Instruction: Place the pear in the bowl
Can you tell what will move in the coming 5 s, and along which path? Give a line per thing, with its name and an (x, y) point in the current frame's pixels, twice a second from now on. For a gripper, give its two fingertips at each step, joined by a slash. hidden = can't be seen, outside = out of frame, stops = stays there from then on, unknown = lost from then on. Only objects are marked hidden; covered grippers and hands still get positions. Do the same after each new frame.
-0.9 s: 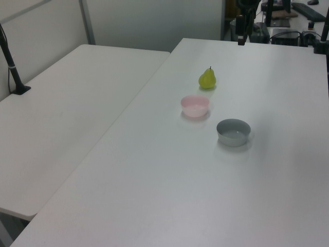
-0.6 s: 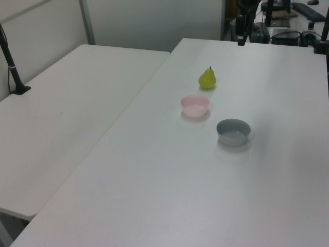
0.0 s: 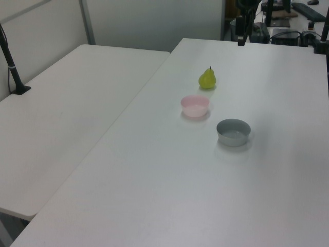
green pear: (207, 79) (207, 79) (207, 79) (207, 79) (207, 79) (207, 79) (207, 79) (207, 79) (207, 79) (206, 74) (206, 65)
gripper: (249, 35)/(241, 45) (247, 35)/(242, 45) (240, 35)/(236, 46) (231, 39)/(225, 49) (222, 53)/(215, 63) (216, 64)/(209, 74) (213, 73)/(207, 84) (212, 75)/(206, 85) (212, 76)/(206, 85) (211, 72)/(205, 81) (212, 60)/(206, 69)

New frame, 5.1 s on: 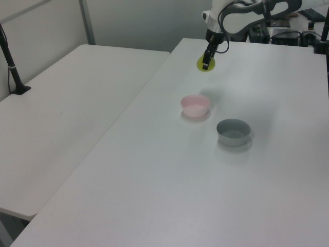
green pear: (206, 62) (196, 75) (195, 83) (196, 92) (195, 96) (195, 97) (196, 100) (197, 103) stops
gripper: (210, 60)/(205, 69) (199, 71)/(195, 81) (198, 79)/(194, 90) (201, 88)/(197, 100) (199, 92)/(196, 104) (198, 93)/(195, 104) (198, 92)/(194, 104) (198, 91)/(194, 103) (203, 70)/(197, 83) (228, 44)/(220, 56) (247, 33)/(240, 44)

